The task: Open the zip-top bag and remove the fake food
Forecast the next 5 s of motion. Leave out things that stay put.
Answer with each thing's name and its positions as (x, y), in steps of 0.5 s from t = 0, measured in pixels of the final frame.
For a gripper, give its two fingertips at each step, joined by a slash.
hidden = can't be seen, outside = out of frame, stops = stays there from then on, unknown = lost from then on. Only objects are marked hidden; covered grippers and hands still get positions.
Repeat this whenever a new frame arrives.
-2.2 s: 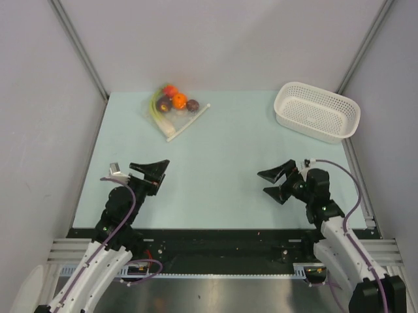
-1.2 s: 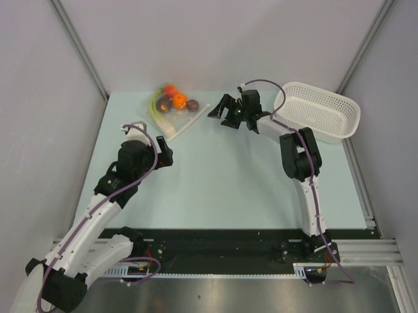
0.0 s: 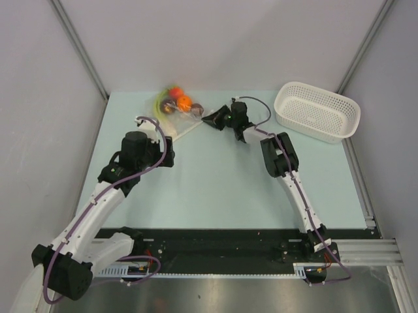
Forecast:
clear zip-top bag: (178, 113) (187, 131) (190, 149) (196, 160) (203, 163) (208, 167) (211, 169) (212, 170) (214, 173) stops
fake orange: (184, 103) (200, 123) hidden hidden hidden (222, 160) (225, 162) (227, 164) (229, 167) (230, 169) (231, 170)
small dark red fake fruit: (197, 110) (208, 137) (209, 145) hidden (221, 150) (225, 153) (226, 155) (225, 157) (224, 159) stops
red-orange fake fruit: (176, 93) (197, 113) (195, 128) (197, 137) hidden (229, 154) (235, 158) (236, 159) (241, 163) (244, 166) (246, 166)
dark purple fake apple: (168, 106) (184, 122) (183, 136) hidden hidden (211, 170) (212, 170) (213, 171) (216, 174) stops
fake green celery stalk: (163, 116) (176, 126) (180, 151) (187, 168) (193, 171) (199, 176) (202, 179) (203, 181) stops
robot's left gripper: (150, 151)/(173, 153) (179, 155)/(198, 161) (194, 158)/(211, 168) (203, 162)/(207, 164) (211, 159)/(211, 159) (213, 158)/(213, 158) (213, 160)/(213, 160) (212, 155)/(217, 159) (227, 137)/(234, 145) (232, 143)/(235, 147) (232, 143)/(234, 148)
robot's right gripper: (204, 120)/(204, 120) (208, 149)/(208, 149) (213, 160)/(213, 160) (211, 153)/(215, 159) (239, 145)/(248, 149) (240, 151)/(246, 144) (233, 150)/(235, 143) (230, 148)/(230, 148) (227, 152)/(227, 152) stops

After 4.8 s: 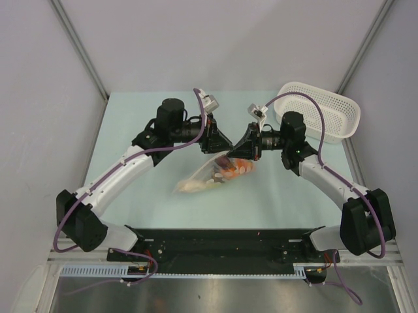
clear zip-top bag: (216, 173) (217, 174) (218, 175) (218, 175) (219, 176) (219, 176) (219, 176) (231, 167) (226, 167) (223, 171) (222, 175)
fake orange: (231, 170) (231, 170) (232, 170) (232, 170) (232, 170) (232, 170) (231, 171) (242, 162) (238, 160) (235, 162) (233, 165)
small dark red fake fruit: (224, 162) (225, 162) (225, 164) (223, 165) (219, 166) (219, 167) (218, 168) (222, 170) (217, 174) (216, 177) (216, 179)
red-orange fake fruit: (245, 166) (246, 166) (247, 165) (247, 165) (249, 168) (250, 169) (250, 170) (259, 163) (247, 163) (244, 163) (242, 164)
dark purple fake apple: (219, 175) (219, 175) (220, 176) (219, 176) (212, 176) (213, 177) (213, 177) (230, 174) (227, 176) (225, 180) (224, 182)
fake green celery stalk: (202, 183) (203, 184) (205, 185) (205, 186) (205, 186) (205, 186) (204, 186) (216, 183) (216, 185) (214, 189) (212, 192)
robot's left gripper: (233, 144)/(234, 147) (232, 145)/(233, 147) (232, 146)/(234, 148) (230, 147)/(235, 155) (230, 148)/(233, 152) (232, 152)/(232, 152) (228, 154)/(228, 154) (215, 167)/(215, 167) (199, 185)/(199, 185) (193, 196)/(199, 200) (203, 157)/(208, 160)
robot's right gripper: (227, 154)/(227, 154) (228, 154)/(228, 154) (229, 155)/(229, 155) (227, 155)/(227, 155) (227, 156)/(227, 156) (228, 156)/(228, 156) (227, 156)/(227, 156) (240, 140)/(240, 140) (242, 136)/(242, 136) (236, 137)/(236, 137) (233, 143)/(233, 143)

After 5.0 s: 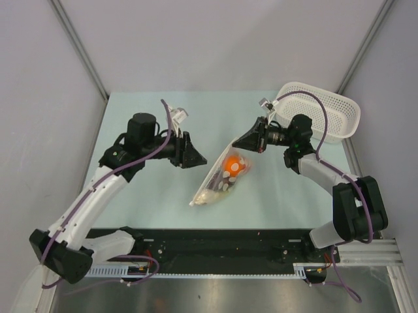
clear zip-top bag: (221, 175) (223, 175) (223, 175) (224, 175) (223, 170) (223, 163) (224, 164) (223, 163) (211, 166) (212, 168) (215, 170)
fake orange: (233, 165) (234, 163) (234, 163) (234, 162) (229, 159) (227, 157) (229, 158) (226, 156) (219, 157) (221, 157) (224, 157)
small dark red fake fruit: (216, 179) (218, 179) (219, 179) (220, 179) (219, 176) (219, 172) (223, 172) (220, 170) (205, 167) (212, 170) (222, 173)
red-orange fake fruit: (242, 164) (240, 159) (241, 159) (241, 159) (235, 156) hidden hidden hidden hidden hidden hidden
dark purple fake apple: (224, 182) (225, 181) (226, 181) (226, 180) (224, 175) hidden hidden hidden (199, 169) (202, 170) (206, 172)
fake green celery stalk: (212, 192) (214, 192) (215, 193) (215, 193) (215, 188) (216, 182) (218, 181) (217, 179) (204, 178) (205, 179) (208, 181)
robot's left gripper: (200, 157)/(207, 161) (208, 162)/(212, 164) (216, 169)/(219, 171) (215, 171)/(219, 173) (215, 168)/(215, 168) (218, 157)/(218, 157) (225, 155)/(225, 155) (215, 150)/(215, 150) (211, 147)/(211, 147) (219, 150)/(219, 150) (220, 150)/(220, 150)
robot's right gripper: (233, 143)/(233, 143) (233, 144)/(233, 144) (232, 144)/(232, 144) (232, 144)/(232, 144) (230, 143)/(231, 142) (240, 139)/(252, 146) (229, 150)/(242, 155) (234, 160)/(235, 160) (233, 160)/(238, 161) (230, 157)/(236, 157) (220, 165)/(228, 165)

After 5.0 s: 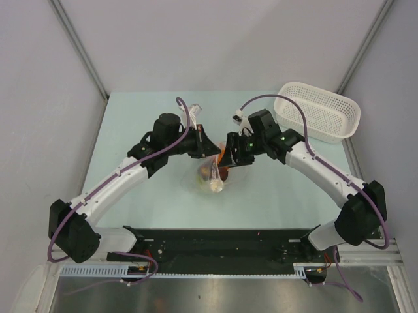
clear zip-top bag: (216, 170) (214, 171) (213, 173) (211, 173) (210, 174) (208, 173) (209, 171) (205, 169) (202, 167) (200, 166) (198, 169)
fake orange: (224, 157) (225, 160) (226, 161) hidden (222, 157) (218, 159) (216, 161) (213, 161) (210, 159) (208, 158) (206, 162)
small dark red fake fruit: (222, 173) (226, 174) hidden hidden (226, 167) (232, 162) (267, 139) (288, 117) hidden (291, 103) hidden
red-orange fake fruit: hidden hidden hidden (199, 157) hidden (208, 153) (204, 151) (203, 148) (201, 145) (200, 144) (201, 148)
dark purple fake apple: (206, 172) (208, 172) (208, 173) (206, 172) (204, 171) (201, 170) (199, 170) (196, 167) (193, 163) stops
fake green celery stalk: (208, 181) (211, 182) (211, 184) (210, 184) (206, 185) (202, 185) (198, 185) (194, 181) (190, 179) (188, 177) (186, 179)
robot's left gripper: (220, 150)/(220, 150) (222, 149)/(222, 149) (228, 152)/(228, 152) (229, 155)/(229, 155) (224, 160)/(224, 160) (216, 159)/(216, 159) (211, 161)/(211, 161) (208, 161)/(208, 161) (201, 158)/(201, 158) (199, 156)/(199, 156) (195, 159)/(195, 159)
robot's right gripper: (220, 165)/(228, 165) (218, 174)/(230, 174) (217, 176)/(232, 176) (218, 177)/(226, 176) (220, 170)/(228, 169) (228, 167)/(237, 166) (263, 142)/(273, 144) (290, 117)/(298, 122) (292, 102)/(299, 107) (288, 104)/(298, 111) (282, 106)/(297, 117)

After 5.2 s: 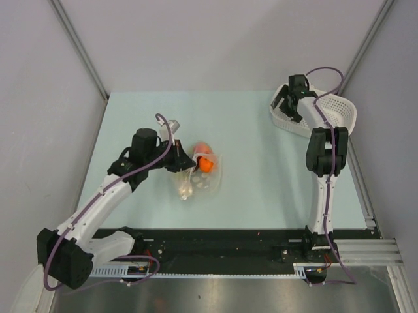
clear zip-top bag: (198, 170) (201, 171) (203, 169) (203, 169) (212, 175) (212, 177) (208, 185) (208, 191) (207, 193) (206, 193) (204, 196)
fake orange: (206, 164) (210, 164) (215, 160) (217, 159) (217, 161) hidden (202, 170) (200, 176) (201, 178) (203, 179) (206, 181)
red-orange fake fruit: (202, 150) (203, 149) (205, 148) (208, 148) (213, 152) hidden (186, 174) (184, 183) (183, 184) (182, 184) (179, 186)
dark purple fake apple: (193, 164) hidden (196, 166) (198, 167) (205, 171) (204, 177) (196, 186) (198, 195) (197, 196) (195, 195) (193, 197)
fake green celery stalk: (185, 180) (189, 181) (194, 180) (198, 181) (206, 187) (207, 188) (204, 197) (204, 204) (203, 205) (202, 206) (200, 208)
robot's left gripper: (195, 163)/(195, 163) (203, 162)/(203, 162) (211, 158)/(211, 158) (216, 157)/(216, 157) (227, 166)/(227, 166) (230, 170)/(230, 170) (234, 171)/(234, 171) (236, 172)/(236, 172) (235, 173)/(235, 173) (229, 175)/(229, 175) (222, 170)/(222, 170)
robot's right gripper: (275, 109)/(292, 119) (258, 126)/(280, 131) (227, 163)/(234, 164) (215, 175)/(221, 176) (216, 165)/(224, 168) (214, 162)/(227, 167) (206, 164)/(214, 170) (200, 173)/(210, 180) (198, 179)/(208, 186) (201, 181)/(209, 185) (205, 185)/(213, 188)

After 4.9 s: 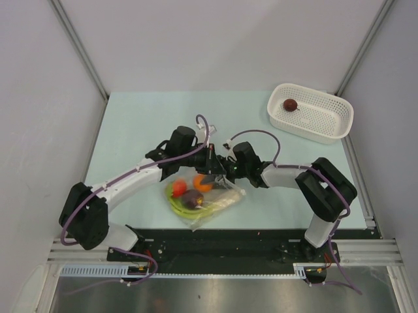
clear zip-top bag: (204, 197) (204, 195) (203, 194) (201, 192) (200, 190) stops
fake orange: (203, 183) (214, 175) (230, 157) (275, 116) (299, 101) (305, 106) (310, 108) stops
dark purple fake apple: (192, 199) (195, 194) (194, 194) (193, 193) (193, 191) stops
robot's left gripper: (225, 172)/(225, 172) (220, 170)/(220, 170) (219, 172)/(219, 172) (218, 168)/(218, 168) (218, 164)/(218, 164) (219, 161)/(219, 161) (218, 161)/(218, 161) (214, 163)/(214, 163) (211, 162)/(211, 162) (211, 162)/(211, 162) (214, 164)/(214, 164)
robot's right gripper: (202, 183)/(210, 187) (215, 175)/(222, 179) (223, 163)/(230, 168) (265, 117)/(271, 125) (300, 101)/(305, 111) (304, 105)/(309, 114) (305, 102)/(313, 115) (286, 106)/(297, 119) (227, 144)/(238, 148) (214, 160)/(218, 161) (203, 177)/(210, 179)

